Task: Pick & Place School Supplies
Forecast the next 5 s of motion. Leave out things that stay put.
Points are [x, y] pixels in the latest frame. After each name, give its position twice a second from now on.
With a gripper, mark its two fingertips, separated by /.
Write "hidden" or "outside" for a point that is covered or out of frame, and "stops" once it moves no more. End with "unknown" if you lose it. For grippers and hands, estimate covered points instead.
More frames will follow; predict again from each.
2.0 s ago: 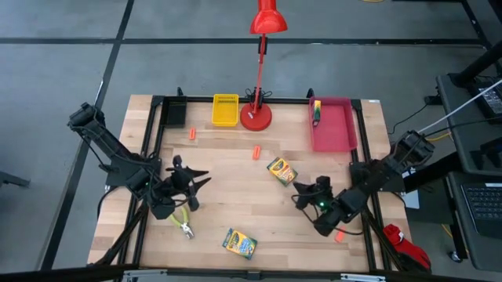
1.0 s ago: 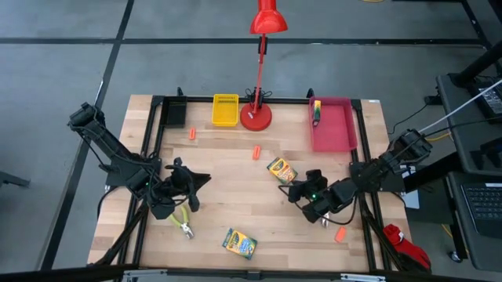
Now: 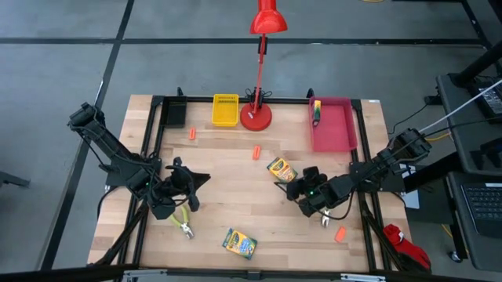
yellow crayon box: [282, 172] [282, 172] [282, 172] [290, 177] [293, 181] stops
robot's left gripper: [210, 176]/[211, 177] [210, 176]/[211, 177] [210, 176]/[211, 177] [210, 176]/[211, 177] [210, 176]/[211, 177] [214, 181]/[214, 182] [225, 183]/[226, 189] [226, 185]/[226, 191] [226, 184]/[226, 190] [227, 175]/[228, 180] [228, 173]/[229, 178]
robot's right gripper: [294, 180]/[294, 180] [293, 178]/[293, 178] [293, 178]/[293, 178] [296, 187]/[296, 187] [298, 192]/[298, 192] [306, 197]/[306, 197] [306, 203]/[307, 202] [301, 188]/[303, 184] [302, 179]/[302, 174] [299, 176]/[297, 170] [298, 176]/[296, 170]

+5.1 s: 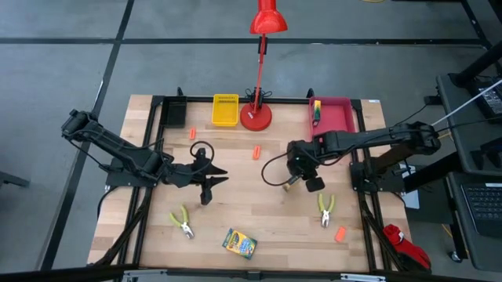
yellow crayon box: [293, 181] [293, 181] [293, 181] [293, 182] [293, 173] [289, 153] [305, 128] [323, 108] [326, 107] [323, 110] [323, 110]
robot's right gripper: [298, 177]/[296, 171] [296, 173]/[294, 167] [296, 174]/[295, 171] [296, 174]/[296, 173] [296, 170]/[296, 170] [293, 150]/[293, 150] [309, 115]/[309, 115] [324, 99]/[324, 99] [334, 104]/[334, 104] [329, 110]/[329, 110] [325, 107]/[328, 107]

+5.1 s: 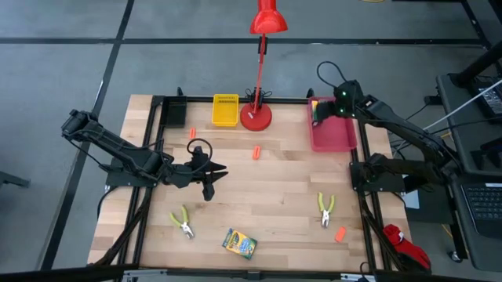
yellow and blue crayon box: [240, 244] [240, 244] [240, 244] [240, 244] [240, 244] [240, 244] [245, 220] [250, 192] [250, 182] stops
robot's left gripper: [227, 168]/[228, 172] [227, 168]/[228, 172] [214, 200]/[215, 204] [212, 240]/[211, 243] [230, 248]/[229, 249] [239, 238]/[239, 238] [246, 213]/[246, 213] [251, 178]/[251, 178] [248, 156]/[248, 156] [220, 161]/[220, 161] [211, 168]/[211, 168]
robot's right gripper: [324, 106]/[327, 106] [307, 126]/[307, 125] [298, 181]/[299, 180] [291, 193]/[291, 192] [294, 200]/[294, 198] [294, 201]/[295, 200] [295, 201]/[295, 200] [293, 199]/[294, 197] [290, 192]/[291, 191] [268, 193]/[269, 193] [267, 185]/[267, 185]

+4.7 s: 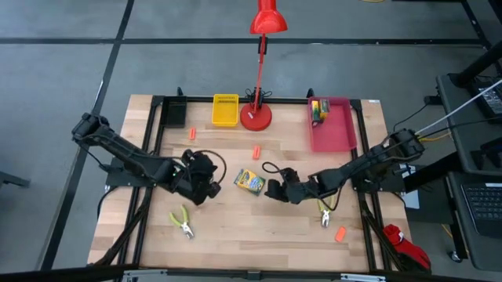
robot's left gripper: [217, 167]/[217, 167] [208, 168]/[208, 168] [207, 165]/[207, 165] stops

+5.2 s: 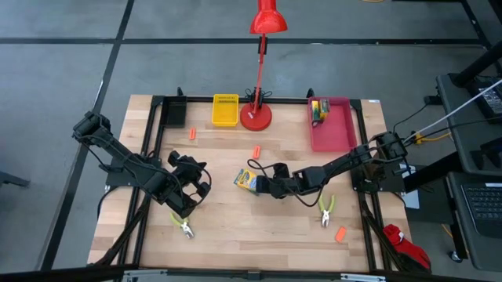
yellow and blue crayon box: [250, 182] [250, 182] [262, 186] [257, 185] [251, 184] [246, 183] [246, 183] [246, 183] [247, 183] [249, 184] [253, 186]

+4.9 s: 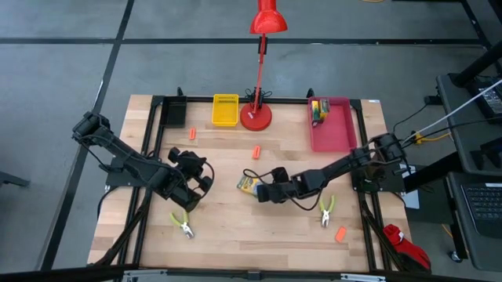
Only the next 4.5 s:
yellow and blue crayon box: [252, 186] [260, 188] [273, 193] [268, 191] [263, 190] [260, 189] [260, 189] [260, 189] [262, 192] [271, 193]
robot's left gripper: [206, 158]/[206, 159] [206, 159]/[206, 159] [206, 161]/[207, 161] [218, 166]/[219, 167] [220, 166]/[221, 167] [234, 176]/[235, 177] [239, 179]/[240, 180] [239, 178]/[240, 179] [239, 180]/[240, 182] [248, 184]/[250, 187]
robot's right gripper: [265, 191]/[265, 191] [273, 195]/[273, 195] [280, 200]/[280, 200] [283, 203]/[283, 203] [278, 201]/[278, 201] [274, 197]/[274, 197] [272, 195]/[272, 195] [273, 195]/[273, 195] [277, 196]/[277, 196] [281, 199]/[281, 199]

